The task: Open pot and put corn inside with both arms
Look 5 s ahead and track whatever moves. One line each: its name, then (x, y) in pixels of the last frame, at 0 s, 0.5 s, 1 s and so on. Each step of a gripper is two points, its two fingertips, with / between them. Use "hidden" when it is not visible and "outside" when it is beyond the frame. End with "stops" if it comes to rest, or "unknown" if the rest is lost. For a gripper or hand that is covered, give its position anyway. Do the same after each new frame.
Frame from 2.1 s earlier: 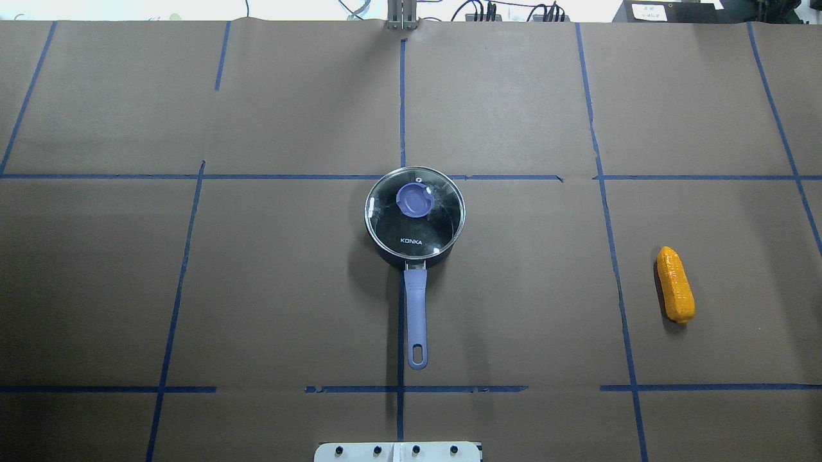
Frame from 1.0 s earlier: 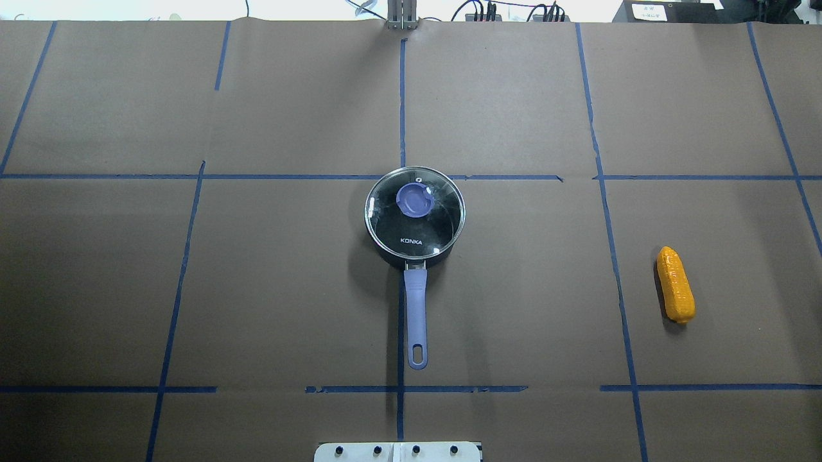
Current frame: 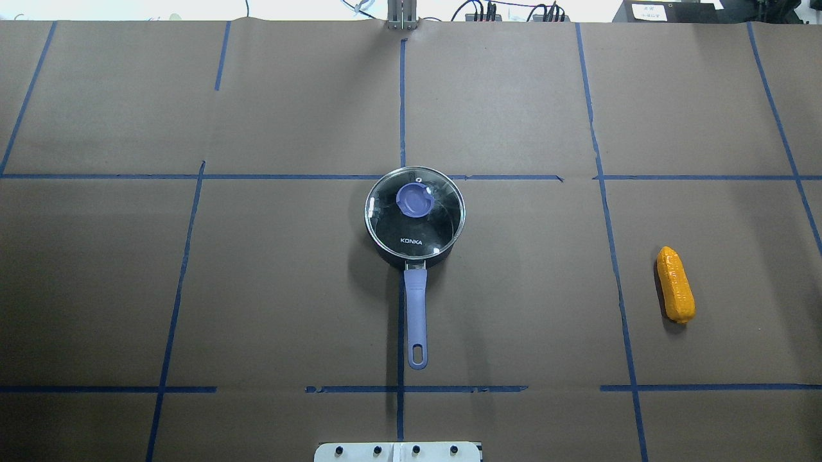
robot's left gripper: outside outside/(53, 182) (122, 169)/(183, 173) (231, 187)/(294, 190) (329, 192)/(389, 192) (367, 184)/(423, 184) (382, 185)/(436, 183) (386, 194)/(439, 192) (386, 197)/(438, 196) (387, 202)/(439, 201) (390, 205)/(438, 204)

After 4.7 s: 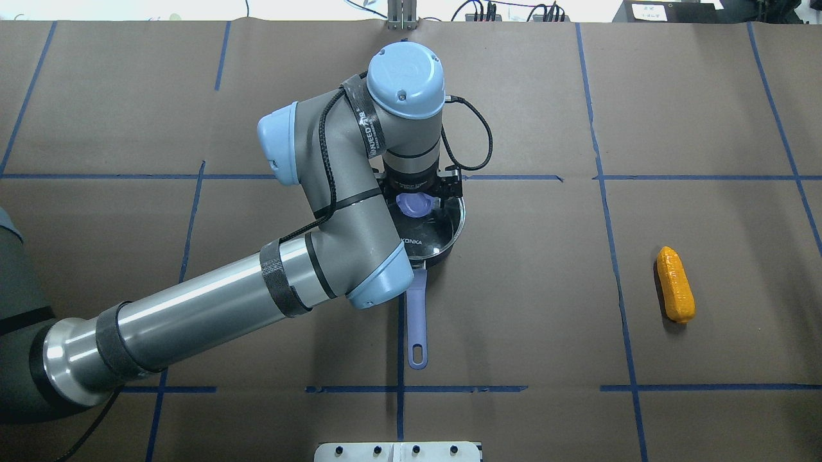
glass lid with purple knob: (415, 213) (415, 213) (416, 210) (374, 207) (306, 213) (283, 219) (272, 223) (263, 227) (255, 232) (250, 236) (249, 237)
robot's left gripper: (388, 204)/(439, 203) (397, 206)/(433, 205) (399, 202)/(436, 201) (359, 196)/(396, 195) (283, 203)/(320, 203) (260, 211)/(297, 211) (247, 217)/(283, 217) (239, 221)/(274, 221) (237, 223)/(270, 223) (231, 227)/(265, 227) (223, 230)/(261, 230)
robot's right gripper: outside outside outside outside outside outside outside (793, 150)/outside (729, 160)/(776, 163) (701, 176)/(748, 178) (688, 186)/(735, 188)

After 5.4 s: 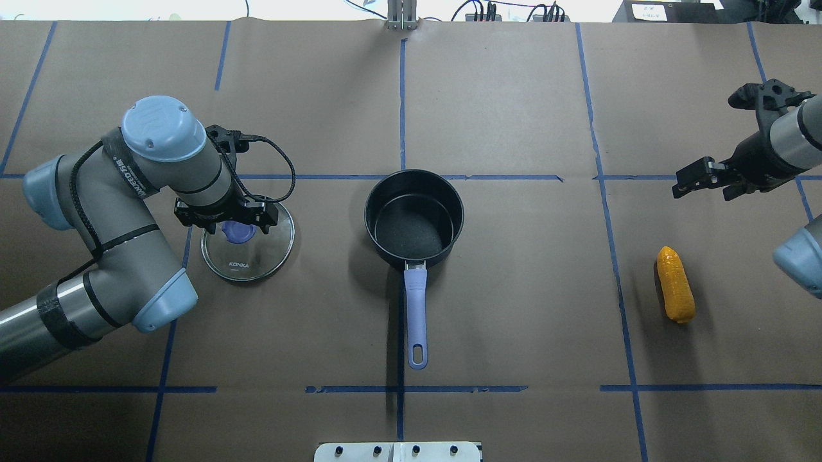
yellow corn cob: (676, 284) (676, 284) (676, 284) (676, 284) (676, 283) (678, 283) (668, 264) (622, 224) (535, 206) (469, 207) (416, 213)
robot's left gripper: (217, 228)/(265, 228) (218, 225)/(268, 224) (216, 218)/(266, 217) (217, 217)/(267, 216) (218, 217)/(268, 215) (220, 215)/(271, 214) (219, 207)/(270, 205) (188, 196)/(240, 194) (117, 177)/(169, 183) (47, 161)/(100, 172) (12, 157)/(67, 167)
robot's right gripper: (671, 197)/(718, 199) (652, 218)/(701, 220) (649, 254)/(696, 258) (649, 277)/(696, 279) (653, 283)/(696, 285) (664, 285)/(684, 286) (662, 268)/(681, 270) (609, 225)/(630, 227) (526, 200)/(548, 203) (451, 204)/(473, 208) (409, 208)/(430, 212)

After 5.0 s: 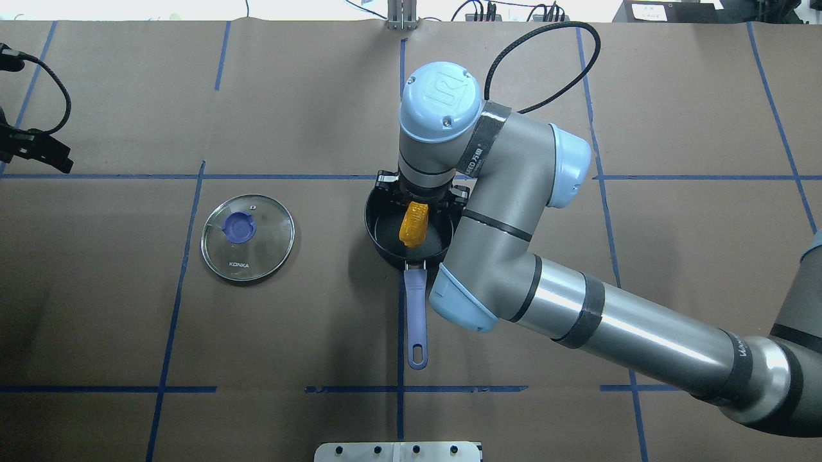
yellow corn cob: (416, 213) (410, 215) (398, 220) (411, 227) stops
robot's left gripper: (13, 157)/(67, 167) outside/(49, 165) outside outside outside outside outside stops
robot's right gripper: (410, 208)/(430, 212) (401, 205)/(430, 211) (397, 180)/(449, 190) (473, 141)/(527, 147) (612, 110)/(663, 107) (725, 118)/(774, 111) (815, 137)/outside outside outside outside outside

